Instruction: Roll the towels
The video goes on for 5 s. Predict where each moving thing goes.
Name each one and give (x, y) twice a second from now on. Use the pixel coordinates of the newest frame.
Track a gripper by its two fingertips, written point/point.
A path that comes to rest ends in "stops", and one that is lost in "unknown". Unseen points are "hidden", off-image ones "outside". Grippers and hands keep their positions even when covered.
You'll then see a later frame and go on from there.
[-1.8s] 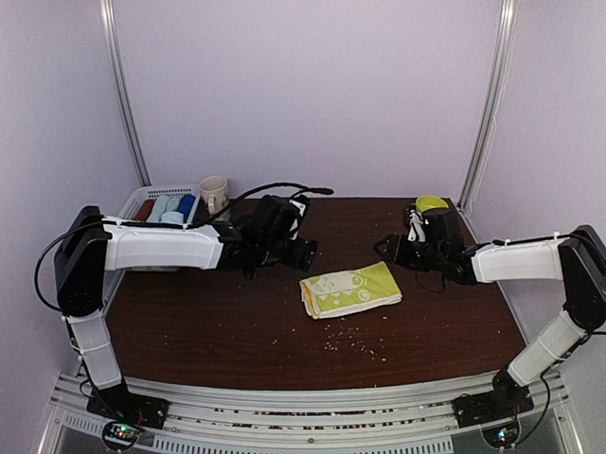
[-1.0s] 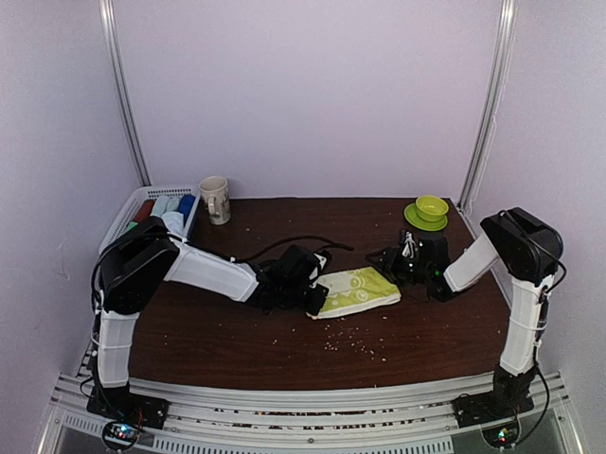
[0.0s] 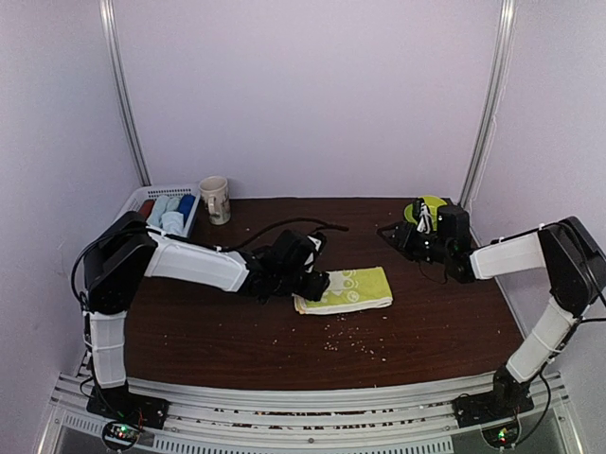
green and white patterned towel: (343, 290) (342, 291) (342, 289) (333, 286) (330, 285) (330, 285) (329, 279) (327, 272) (319, 275) (314, 279) (312, 281)
robot's left gripper: (307, 275)/(327, 284) (303, 269)/(304, 270) (306, 280)/(306, 280) (293, 271)/(316, 278) (306, 265)/(336, 278) (303, 312)/(332, 325) (287, 291)/(317, 300) (278, 264)/(307, 269) (257, 262)/(287, 272) (270, 285)/(289, 317) (286, 303)/(289, 335)
robot's right gripper: (378, 232)/(386, 239) (365, 271)/(373, 278) (366, 289)/(373, 295) (364, 275)/(374, 282) (367, 235)/(394, 241) (368, 252)/(399, 250) (374, 251)/(406, 247) (372, 266)/(403, 259) (358, 291)/(389, 278) (355, 295)/(388, 279) (373, 280)/(406, 263)

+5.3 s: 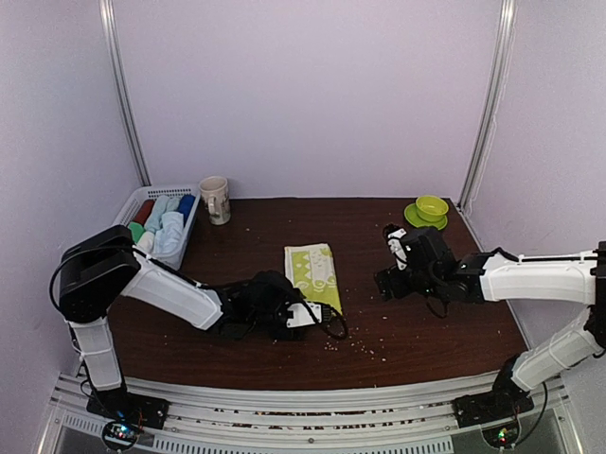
green and white patterned towel: (312, 281) (312, 287) (312, 294) (312, 306) (311, 312) (310, 314) (310, 312) (310, 311) (310, 309) stops
robot's left gripper: (303, 299)/(305, 325) (308, 312)/(308, 312) (304, 330)/(304, 330) (301, 344)/(301, 345) (298, 351)/(298, 351) (295, 352)/(295, 353) (280, 335)/(279, 363) (280, 335)/(281, 364) (285, 323)/(290, 351) (287, 310)/(297, 337) (288, 306)/(299, 331)
robot's right gripper: (376, 277)/(410, 261) (374, 278)/(407, 261) (357, 319)/(379, 286) (338, 368)/(345, 326) (323, 365)/(327, 337) (323, 354)/(324, 354) (328, 351)/(328, 351) (330, 338)/(331, 338) (327, 335)/(327, 335) (330, 332)/(330, 332) (331, 331)/(331, 331)

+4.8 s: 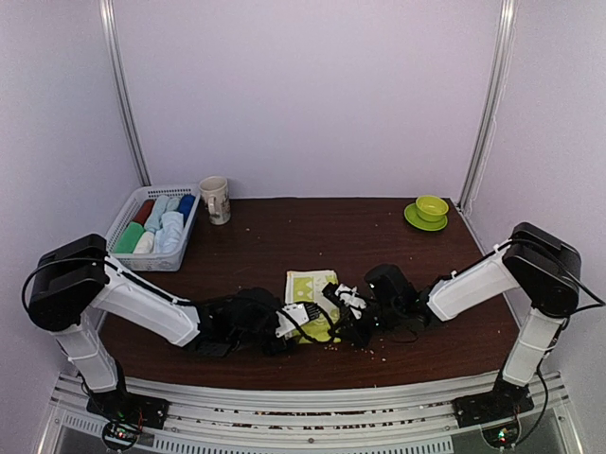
robot's left gripper: (290, 309)/(301, 335) (285, 308)/(297, 331) (287, 310)/(298, 330) (291, 308)/(302, 328) (291, 308)/(303, 328) (293, 309)/(304, 328) (297, 307)/(305, 326) (300, 308)/(306, 321) (298, 310)/(303, 321) (295, 309)/(302, 323) (264, 291)/(275, 318)
robot's right gripper: (331, 331)/(331, 331) (332, 331)/(332, 331) (335, 327)/(339, 323) (340, 308)/(345, 305) (328, 325)/(331, 324) (343, 316)/(351, 311) (353, 335)/(362, 312) (342, 346)/(345, 322) (333, 329)/(333, 314) (329, 325)/(329, 325) (323, 335)/(323, 335)

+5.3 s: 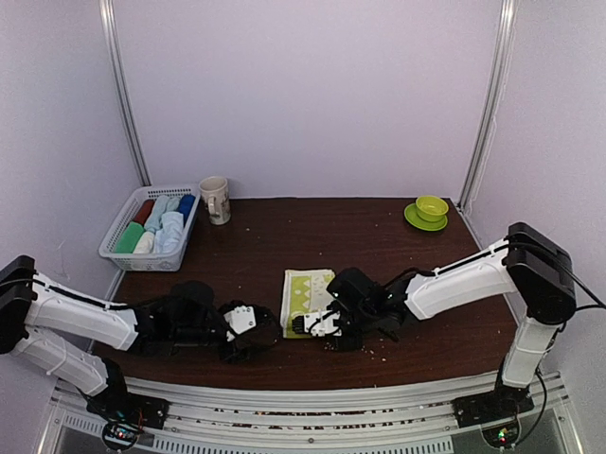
robot's left gripper: (262, 316)/(269, 347) (283, 331)/(285, 358) (292, 322)/(294, 347) (295, 332)/(295, 348) (298, 338)/(298, 339) (299, 342)/(299, 343) (302, 339)/(302, 340) stops
robot's right gripper: (322, 336)/(322, 336) (321, 338)/(321, 337) (324, 338)/(324, 338) (326, 339)/(326, 339) (327, 339)/(327, 339) (343, 326)/(352, 293) (363, 297)/(385, 259) (358, 353)/(364, 313) (348, 357)/(348, 332) (331, 346)/(331, 323) (330, 340)/(329, 321)

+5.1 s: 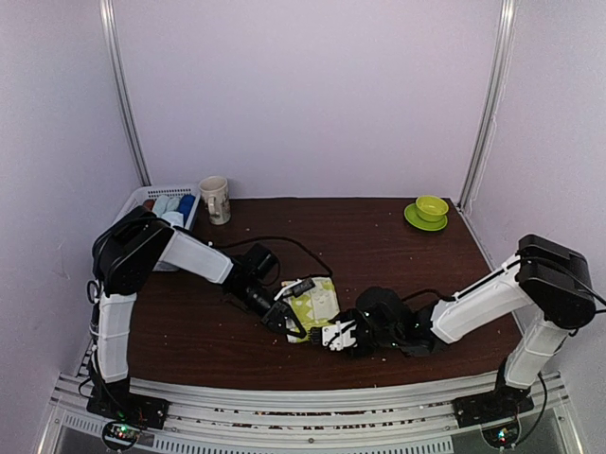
robot's left gripper: (303, 335)/(303, 336) (303, 335)/(303, 335) (303, 334)/(303, 334) (303, 334)/(303, 334) (303, 332)/(303, 332) (303, 329)/(304, 329) (303, 329)/(303, 328) (301, 329)/(302, 328) (273, 306)/(287, 313) (240, 286)/(259, 308) (269, 299)/(276, 332)
robot's right gripper: (330, 340)/(329, 323) (331, 341)/(331, 322) (328, 330)/(329, 320) (329, 332)/(331, 318) (339, 344)/(340, 315) (336, 342)/(335, 322) (327, 330)/(326, 319) (324, 326)/(324, 324) (323, 330)/(322, 328) (320, 329)/(320, 327) (317, 326)/(317, 325)

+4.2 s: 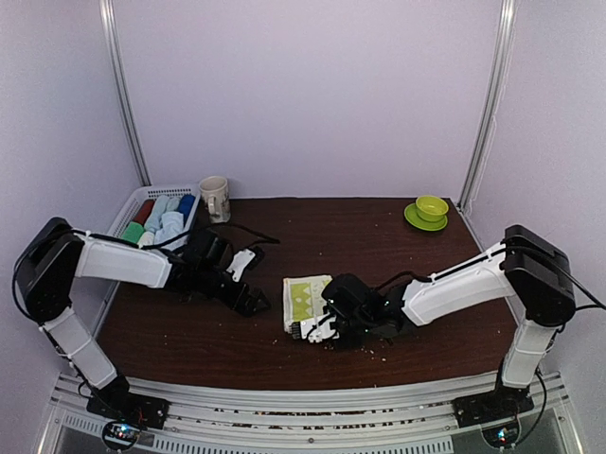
robot's left gripper: (249, 292)/(270, 307) (255, 285)/(267, 313) (274, 313)/(278, 343) (287, 318)/(290, 345) (292, 316)/(295, 339) (303, 311)/(304, 335) (293, 312)/(294, 329) (297, 324)/(297, 326) (306, 331)/(306, 333) stops
robot's right gripper: (322, 329)/(322, 328) (319, 328)/(319, 327) (318, 325)/(318, 324) (318, 325)/(318, 324) (318, 324)/(318, 324) (318, 324)/(318, 324) (318, 324)/(318, 323) (324, 326)/(324, 319) (360, 311)/(374, 278) (370, 306)/(396, 271) (346, 349)/(349, 315)

